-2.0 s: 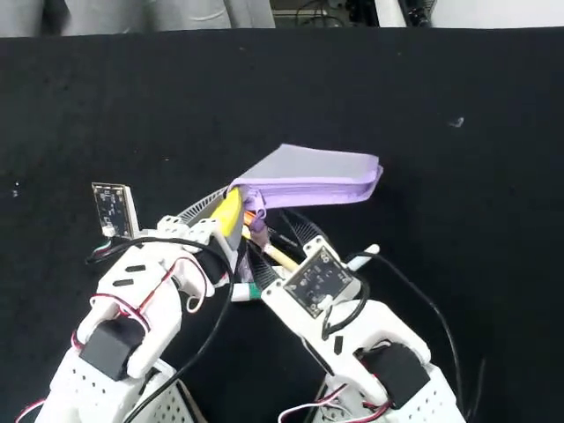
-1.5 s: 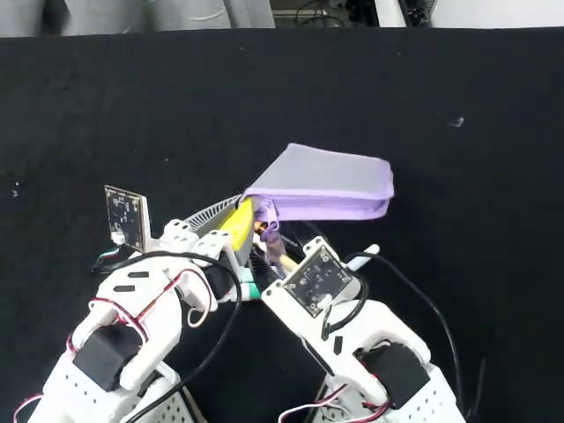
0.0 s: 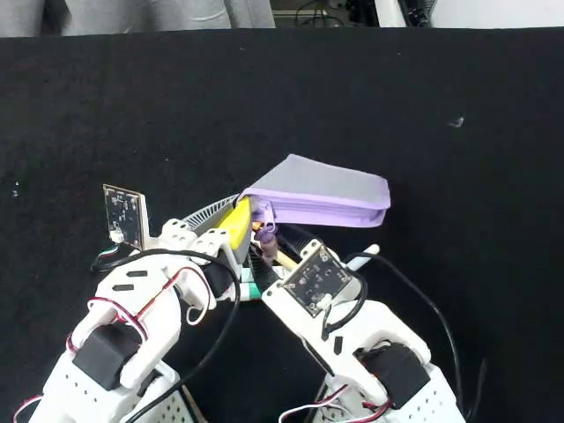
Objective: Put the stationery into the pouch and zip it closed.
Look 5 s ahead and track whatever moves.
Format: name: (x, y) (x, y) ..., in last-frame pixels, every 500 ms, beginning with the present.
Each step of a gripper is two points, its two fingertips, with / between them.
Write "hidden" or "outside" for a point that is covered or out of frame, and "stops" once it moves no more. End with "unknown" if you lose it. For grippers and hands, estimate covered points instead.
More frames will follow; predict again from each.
purple mesh pouch: (317, 191) (308, 184) (301, 178) (306, 182) (310, 188) (299, 185) (292, 182) (300, 180) (309, 181) (327, 192) (333, 199)
left gripper: (240, 195)/(248, 197) (231, 189)/(239, 192) (224, 185)/(232, 188) (230, 187)/(237, 190) (234, 191)/(241, 194) (222, 190)/(230, 192) (213, 186)/(221, 189) (222, 184)/(230, 186) (231, 184)/(240, 186) (241, 193)/(248, 197) (243, 198)/(251, 203)
right gripper: (247, 241)/(268, 222) (247, 241)/(265, 221) (247, 241)/(262, 221) (247, 241)/(260, 224) (247, 241)/(257, 228) (274, 228)/(284, 219) (310, 216)/(319, 210) (284, 232)/(309, 210) (250, 249)/(286, 214) (244, 252)/(279, 219) (245, 252)/(278, 221)

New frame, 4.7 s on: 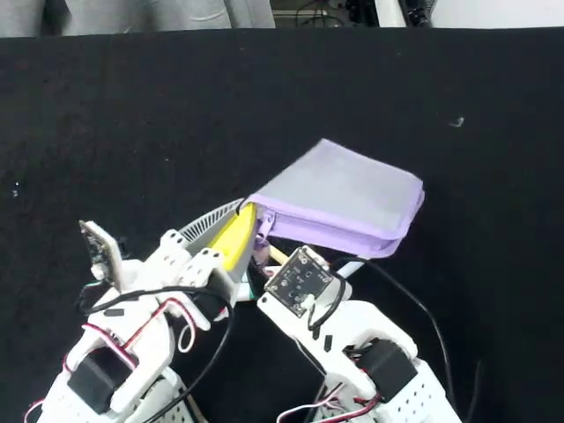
purple mesh pouch: (337, 199) (330, 198) (322, 193) (299, 181) (281, 174) (272, 166) (263, 162) (265, 163) (267, 164) (271, 167) (279, 170)
left gripper: (246, 198)/(253, 204) (241, 197)/(249, 202) (236, 194)/(244, 198) (217, 187)/(225, 191) (205, 182)/(213, 186) (198, 177)/(206, 180) (188, 174)/(196, 177) (190, 174)/(199, 177) (191, 174)/(199, 176) (191, 174)/(199, 176) (203, 177)/(217, 185)
right gripper: (244, 252)/(279, 220) (245, 251)/(278, 222) (244, 251)/(270, 231) (264, 241)/(278, 228) (317, 221)/(329, 212) (368, 207)/(380, 201) (407, 201)/(417, 199) (435, 199)/(447, 199) (482, 208)/(493, 211) (532, 199)/(544, 203) (528, 200)/(540, 204)

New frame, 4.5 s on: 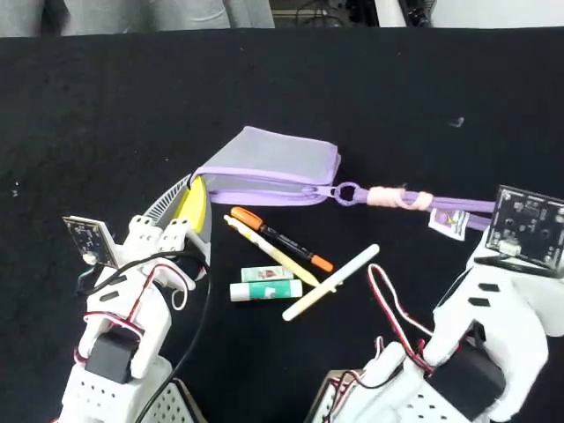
purple mesh pouch: (271, 167) (279, 170) (287, 173) (295, 176) (320, 157) (334, 150) (306, 140) (255, 118) (219, 107) (166, 95) (113, 84)
left gripper: (191, 174)/(199, 176) (203, 177)/(217, 185) (214, 181)/(234, 193) (226, 185)/(252, 202) (258, 179)/(282, 189) (275, 161)/(290, 172) (248, 136)/(259, 147) (196, 109)/(207, 117) (158, 92)/(168, 99) (106, 84)/(116, 91) (54, 76)/(65, 83)
right gripper: (532, 199)/(544, 203) (528, 200)/(540, 204) (524, 202)/(536, 204) (520, 203)/(531, 205) (520, 203)/(531, 205) (520, 203)/(532, 206) (497, 200)/(552, 210) (409, 214)/(502, 204) (322, 238)/(394, 196) (293, 242)/(346, 205) (265, 247)/(299, 215)

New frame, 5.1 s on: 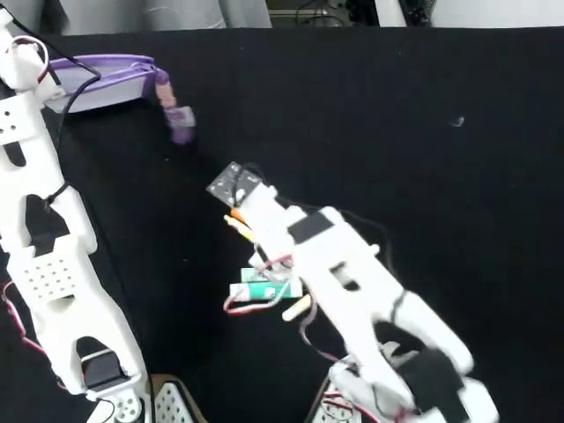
purple mesh pouch: (102, 82) (110, 81) (117, 81) (122, 80) (115, 80) (115, 81) (147, 85) (203, 91) (232, 99) (241, 109) (255, 110)
orange and black marker: (282, 240) (279, 242) (276, 244) (273, 246) (275, 244) (276, 241) (273, 234) (296, 173) (302, 120) (309, 85) (279, 108)
left gripper: (44, 75)/(55, 81) (53, 74)/(63, 80) (62, 73)/(72, 79) (67, 72)/(78, 79) (60, 72)/(70, 79) (60, 73)/(70, 80) (91, 73)/(101, 79) (144, 79)/(154, 85) (172, 84)/(182, 90) (185, 91)/(195, 97) (199, 93)/(210, 100)
right gripper: (259, 248)/(290, 217) (262, 250)/(290, 222) (265, 253)/(289, 227) (269, 255)/(288, 232) (272, 254)/(285, 234) (272, 248)/(279, 237) (267, 236)/(276, 227) (284, 164)/(295, 156) (292, 108)/(305, 102) (298, 83)/(316, 78) (265, 108)/(286, 105)

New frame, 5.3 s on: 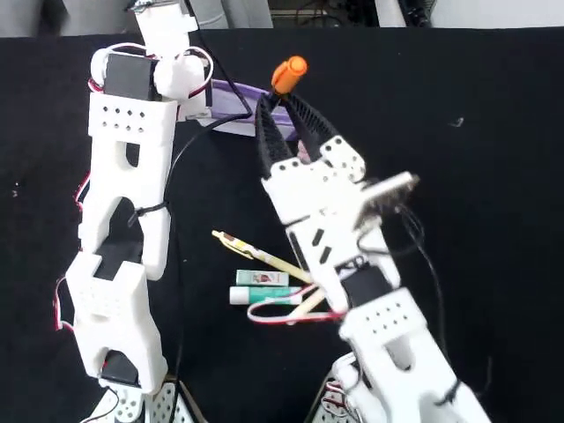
purple mesh pouch: (255, 110) (248, 123) (256, 114) (259, 115) (258, 113) (243, 108) (183, 88) (135, 71) (118, 68) stops
orange and black marker: (275, 99) (270, 84) (276, 99) (268, 100) (265, 110) (240, 115) (182, 95) (140, 79) (123, 76) stops
left gripper: (200, 93)/(211, 100) (203, 95)/(212, 101) (204, 95)/(213, 101) (209, 96)/(219, 102) (206, 95)/(215, 101) (189, 92)/(199, 98) (126, 77)/(136, 83) (78, 65)/(88, 72) (61, 64)/(71, 71) stops
right gripper: (263, 95)/(282, 92) (258, 93)/(275, 87) (264, 100)/(281, 93) (257, 104)/(274, 97) (250, 110)/(275, 98) (256, 108)/(300, 87) (286, 109)/(340, 87) (249, 191)/(295, 163) (242, 249)/(273, 220) (244, 261)/(263, 234) (249, 256)/(256, 245)

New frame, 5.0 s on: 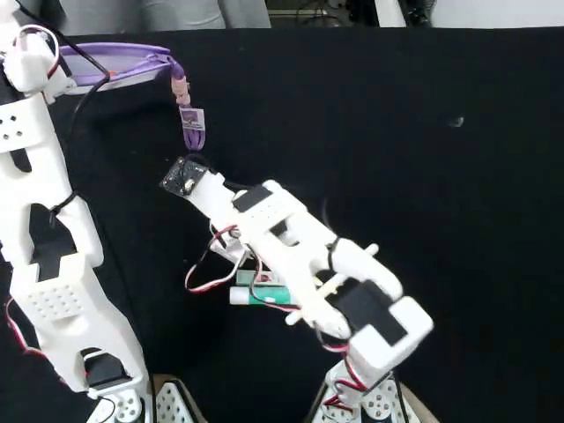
purple mesh pouch: (117, 68) (159, 81) (201, 94) (232, 103) (246, 105) (260, 108) (261, 109) (253, 109) (209, 99) (162, 84) (145, 74)
orange and black marker: (123, 75) hidden hidden hidden hidden hidden (263, 119) (254, 118) hidden hidden hidden
yellow pen: (273, 260) (296, 219) (319, 179) (327, 148) (313, 131) (299, 115) (270, 102) (259, 106) (211, 94) (156, 77) (139, 70)
left gripper: (60, 64)/(70, 71) (102, 72)/(113, 78) (145, 79)/(155, 85) (176, 86)/(186, 92) (191, 91)/(201, 97) (205, 96)/(215, 102) (207, 97)/(216, 103) (198, 95)/(208, 101) (155, 84)/(166, 90) (107, 72)/(118, 78) (91, 65)/(101, 71)
right gripper: (249, 256)/(256, 245) (274, 204)/(283, 194) (298, 152)/(309, 144) (309, 119)/(323, 112) (299, 115)/(317, 106) (289, 110)/(312, 101) (263, 96)/(280, 88) (249, 102)/(274, 88) (279, 86)/(328, 67) (315, 108)/(376, 85) (360, 197)/(412, 183)

